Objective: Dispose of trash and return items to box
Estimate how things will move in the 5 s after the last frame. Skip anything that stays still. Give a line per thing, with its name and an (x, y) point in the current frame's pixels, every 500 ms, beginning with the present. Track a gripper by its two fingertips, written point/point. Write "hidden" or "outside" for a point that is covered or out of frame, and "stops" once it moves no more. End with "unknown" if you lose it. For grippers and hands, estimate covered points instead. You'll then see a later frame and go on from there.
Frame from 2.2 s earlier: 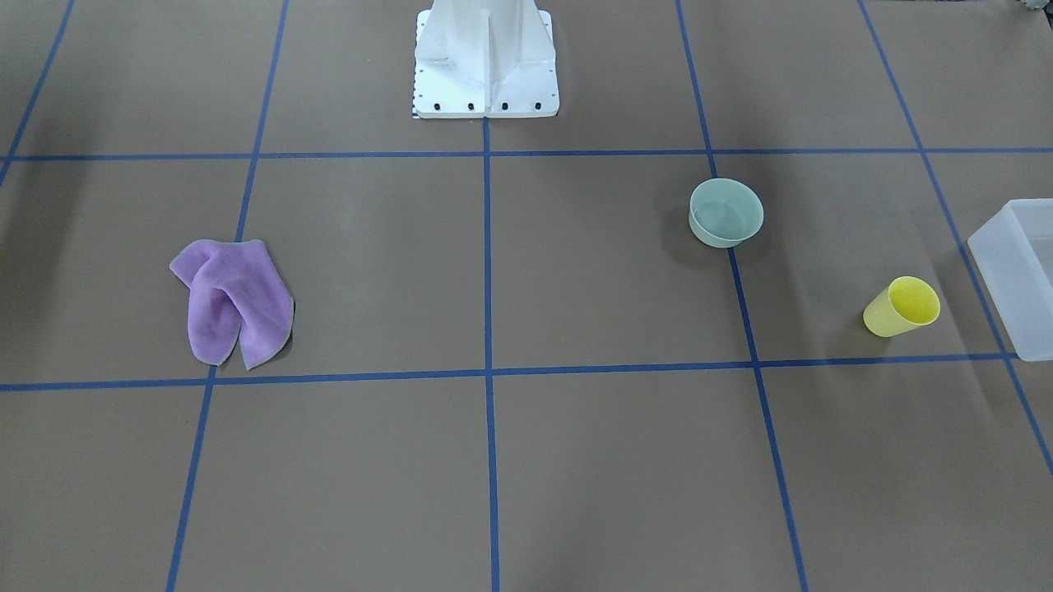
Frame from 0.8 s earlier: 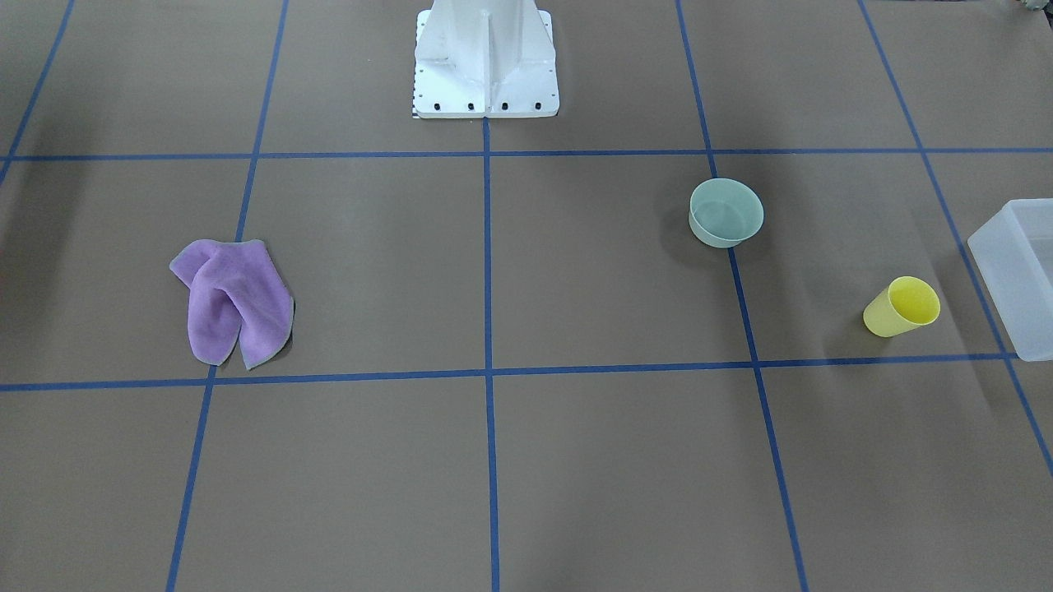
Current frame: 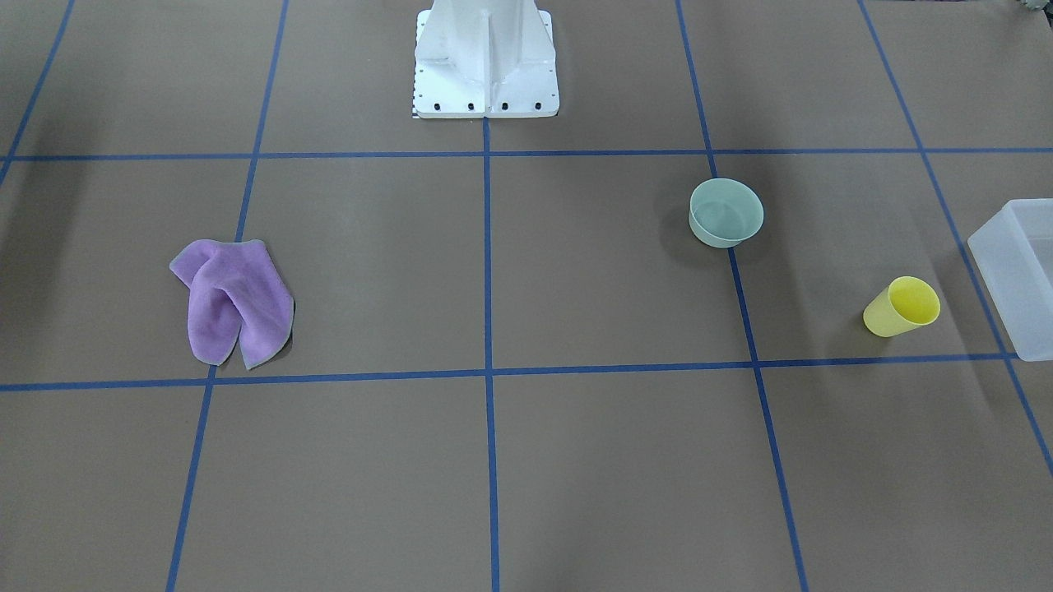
yellow cup: (902, 307) (902, 307) (902, 307) (902, 307) (902, 307) (902, 307) (902, 307) (902, 307) (905, 304) (912, 295) (919, 286)
robot's left gripper: outside outside outside outside outside (1039, 290)/(987, 296) (998, 313)/(950, 320) (977, 309)/(928, 315) (953, 297)/(907, 301) (930, 298)/(913, 299) (936, 285)/(935, 285)

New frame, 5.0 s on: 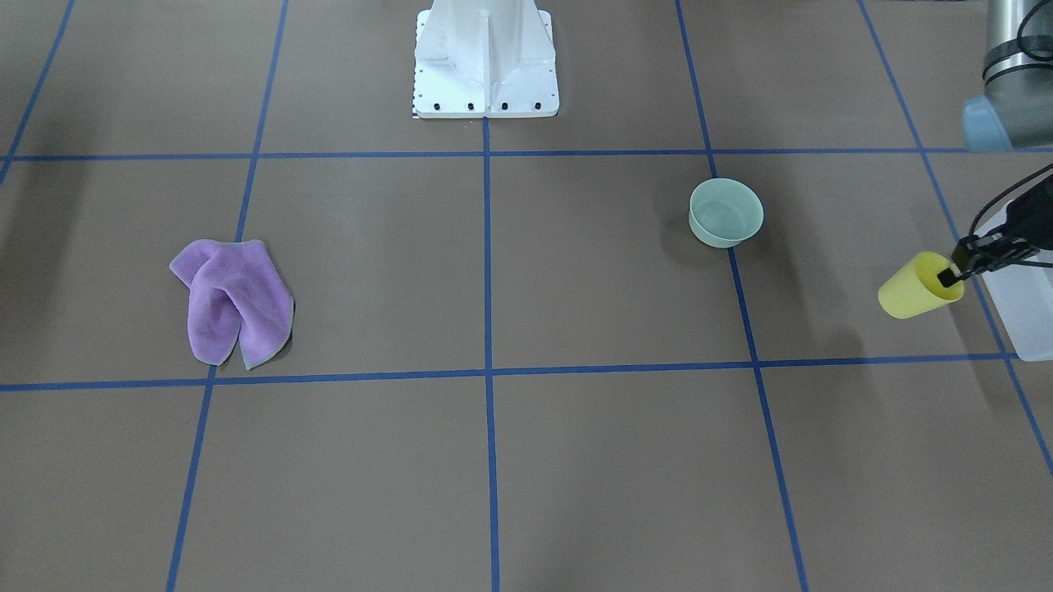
yellow cup: (920, 286) hidden hidden hidden hidden hidden hidden (1050, 253) stops
robot's left gripper: (939, 284)/(938, 284) (1042, 269)/(1041, 269) outside outside outside outside outside outside outside outside outside

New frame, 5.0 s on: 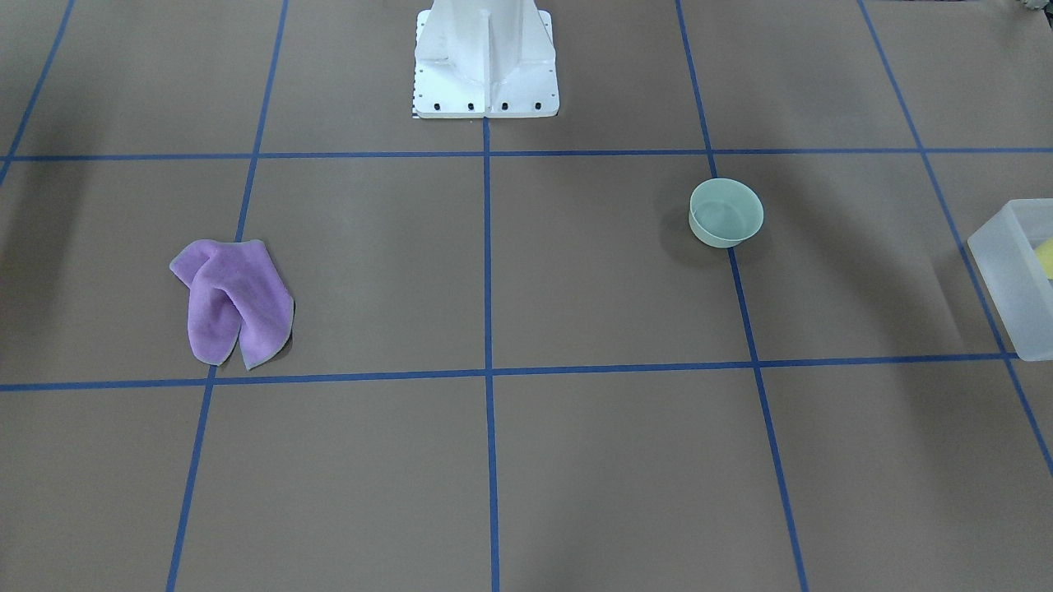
pale green bowl: (726, 212) (726, 212) (726, 212) (726, 212) (726, 212) (726, 212) (726, 212) (726, 212) (729, 197) (737, 183) (835, 198)
robot's left gripper: outside outside outside/(1000, 214) (852, 218)/(802, 229) (807, 236)/(762, 245) (790, 225)/(747, 230) (771, 214)/(727, 217) (766, 209)/(725, 212) (747, 213)/(738, 214) (762, 180)/(761, 180) (821, 183)/(821, 183)

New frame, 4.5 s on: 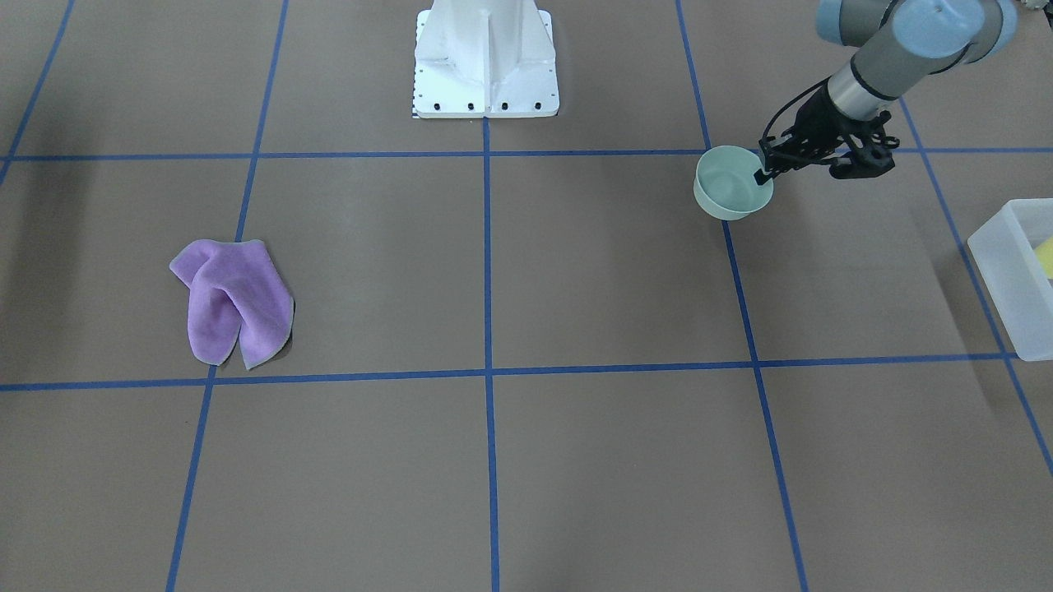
pale green bowl: (732, 183) (830, 198) (929, 213) (999, 224) hidden hidden hidden hidden hidden hidden hidden
robot's left gripper: (759, 182)/(758, 182) (818, 182)/(817, 182) (930, 211)/(929, 211) outside outside outside outside outside outside outside outside

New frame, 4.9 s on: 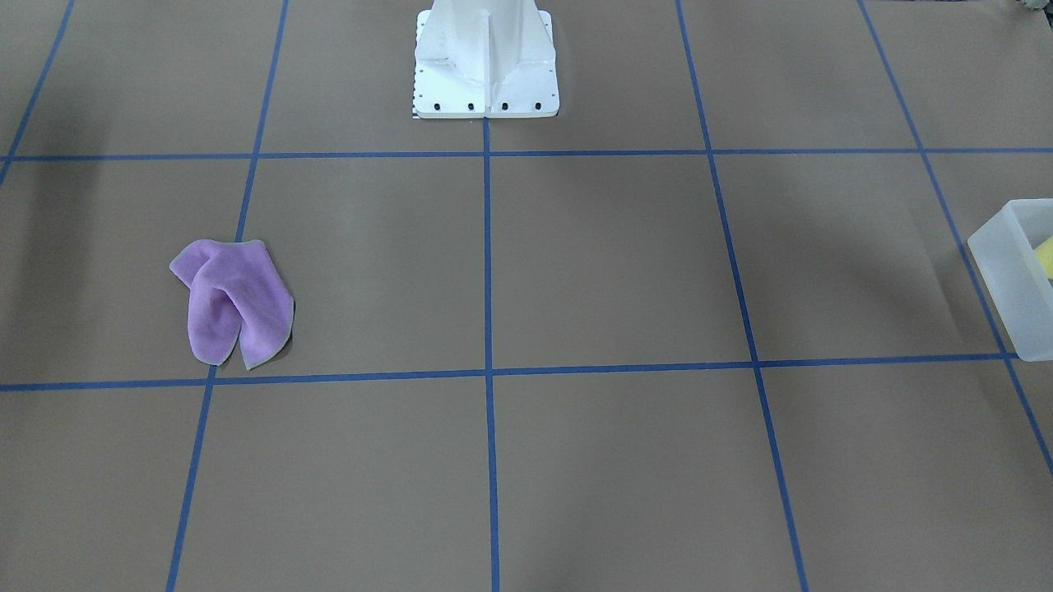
robot's right gripper: outside outside outside outside outside outside (121, 196)/(50, 204) (193, 256)/(126, 267) (237, 270)/(173, 282) (256, 276)/(195, 289) (236, 290)/(223, 293)

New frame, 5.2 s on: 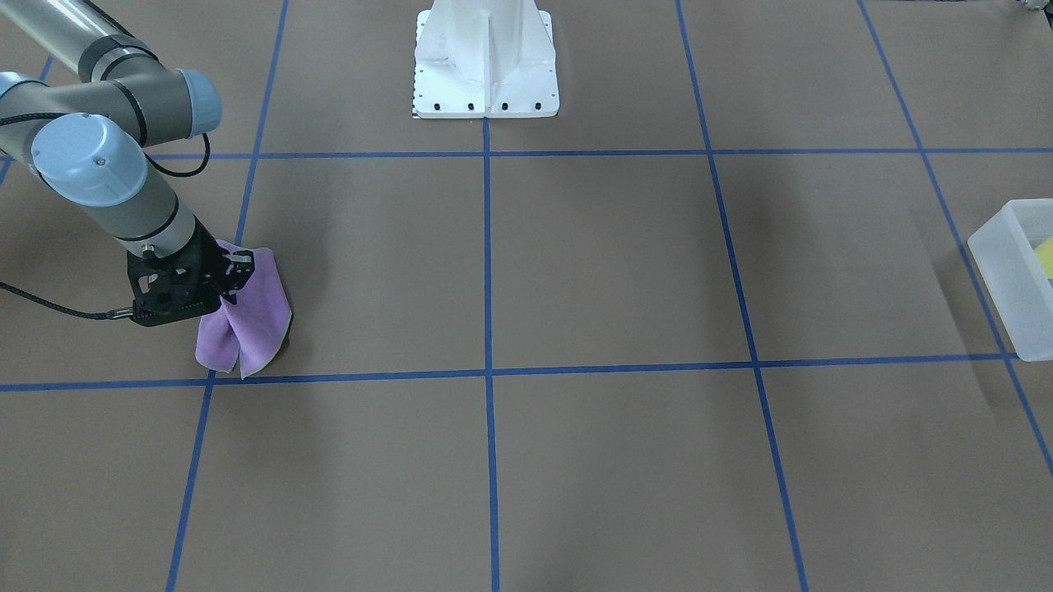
robot's right gripper: (230, 295)/(226, 296) (140, 272)/(136, 273) outside outside outside outside outside outside outside outside outside

